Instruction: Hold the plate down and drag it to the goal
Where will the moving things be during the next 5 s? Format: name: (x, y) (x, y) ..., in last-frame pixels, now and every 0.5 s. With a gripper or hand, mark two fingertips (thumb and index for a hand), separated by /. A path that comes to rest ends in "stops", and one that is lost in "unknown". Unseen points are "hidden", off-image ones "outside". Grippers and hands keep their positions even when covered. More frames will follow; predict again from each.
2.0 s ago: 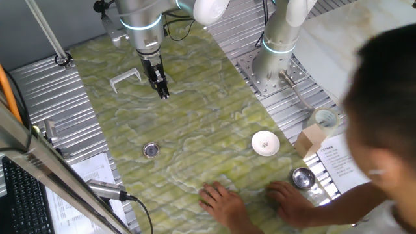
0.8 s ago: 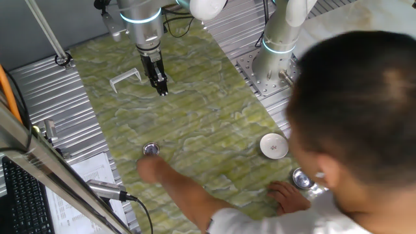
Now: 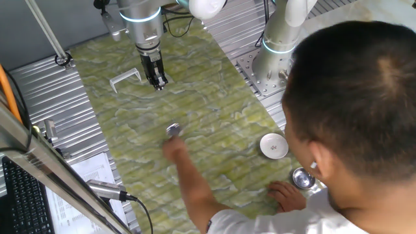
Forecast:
small shiny metal plate: (174, 131) (170, 134) (155, 143) (186, 128) (192, 130) (160, 152) (168, 146) (176, 141) (184, 135) (189, 133) (193, 131)
hand on the left: (178, 136)/(173, 136) (173, 139)/(168, 139) (160, 149)/(154, 149) (190, 134)/(184, 134) (196, 137)/(191, 137) (164, 158)/(159, 159) (172, 152)/(166, 153) (180, 146)/(174, 148) (187, 141)/(182, 143) (192, 139)/(187, 140) (197, 137)/(192, 138)

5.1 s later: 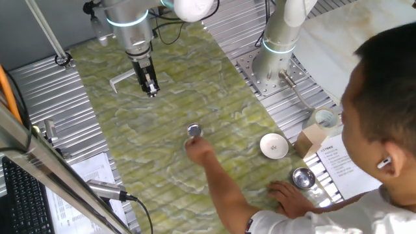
small shiny metal plate: (194, 131) (181, 138) (154, 155) (178, 143) (193, 137) (182, 143) (170, 149) (183, 141) (199, 131) (180, 142) (164, 151)
hand on the left: (198, 136)/(193, 138) (186, 143)/(181, 145) (159, 161)/(154, 162) (183, 149)/(177, 150) (197, 142)/(191, 144) (186, 149)/(180, 150) (175, 155)/(169, 157) (187, 147)/(182, 148) (202, 137)/(197, 138) (185, 148)/(179, 149) (169, 157)/(164, 159)
gripper: (151, 98)/(151, 98) (152, 105)/(151, 103) (149, 115)/(147, 111) (149, 124)/(147, 120) (154, 131)/(152, 128) (157, 133)/(155, 130) (160, 134)/(158, 131) (159, 137)/(158, 133) (160, 137)/(158, 134) (160, 135)/(159, 133) (162, 131)/(162, 131)

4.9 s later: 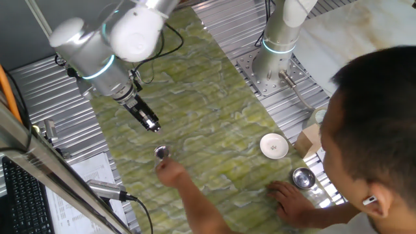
small shiny metal plate: (162, 153) (174, 146) (186, 139) (194, 135) (187, 141) (179, 146) (182, 144) (184, 143) (180, 146) (185, 144) (186, 144)
hand on the left: (167, 159)/(161, 160) (179, 152)/(173, 153) (191, 145)/(185, 146) (199, 140)/(194, 142) (191, 146)/(186, 148) (184, 152)/(179, 153) (186, 150)/(181, 152) (188, 150)/(182, 151) (185, 152)/(180, 154) (189, 150)/(183, 152) (190, 151)/(184, 152)
gripper: (161, 132)/(161, 132) (161, 132)/(160, 132) (166, 134)/(163, 131) (181, 134)/(178, 132) (183, 132)/(180, 130) (178, 138)/(175, 135) (181, 138)/(178, 135) (184, 137)/(181, 134) (182, 138)/(179, 136) stops

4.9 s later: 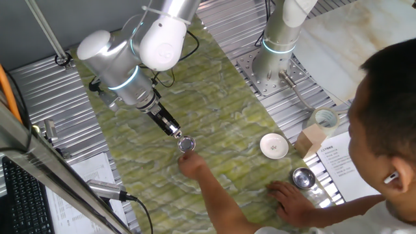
hand on the left: (190, 151)/(185, 152) (188, 150)/(183, 151) (187, 153)/(182, 155) (185, 156)/(180, 159) outside outside outside outside outside (186, 168)/(178, 169) (193, 172)/(185, 171)

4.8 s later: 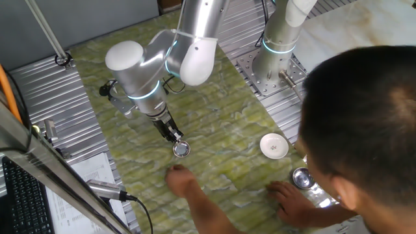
small shiny metal plate: (181, 149) (181, 148) (180, 147) (179, 146) (179, 145) (179, 144) (179, 143) (178, 142) stops
hand on the left: (181, 166)/(174, 166) (212, 181)/(202, 180) (237, 203)/(226, 200) (241, 210)/(228, 206) (241, 210)/(228, 206) (241, 210)/(228, 206) (241, 210)/(228, 206) (251, 218)/(237, 212) (260, 227)/(246, 218) stops
second person's hand: outside outside outside outside outside outside outside outside (70, 200)/(62, 185) (59, 177)/(46, 164) (61, 198)/(49, 186)
gripper: (177, 143)/(176, 143) (176, 142)/(176, 142) (175, 142)/(175, 141) (175, 140)/(174, 140) (174, 139)/(174, 139) (174, 138)/(174, 138) (174, 138)/(174, 138) (173, 136)/(173, 136) stops

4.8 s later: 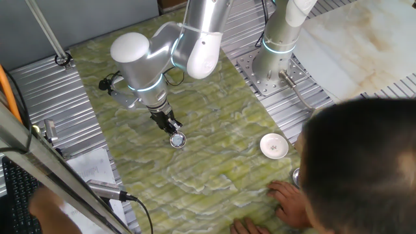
hand on the right: (277, 209)/(267, 193) (277, 209)/(267, 193) (277, 209)/(267, 193) (277, 209)/(267, 193) (277, 209)/(267, 193) (277, 209)/(267, 193) (279, 209)/(266, 193) (223, 147)/(216, 138) (189, 134)/(182, 127) stops
gripper: (173, 134)/(172, 134) (173, 135)/(172, 135) (174, 136)/(171, 134) (177, 140)/(174, 138) (176, 140)/(176, 140) stops

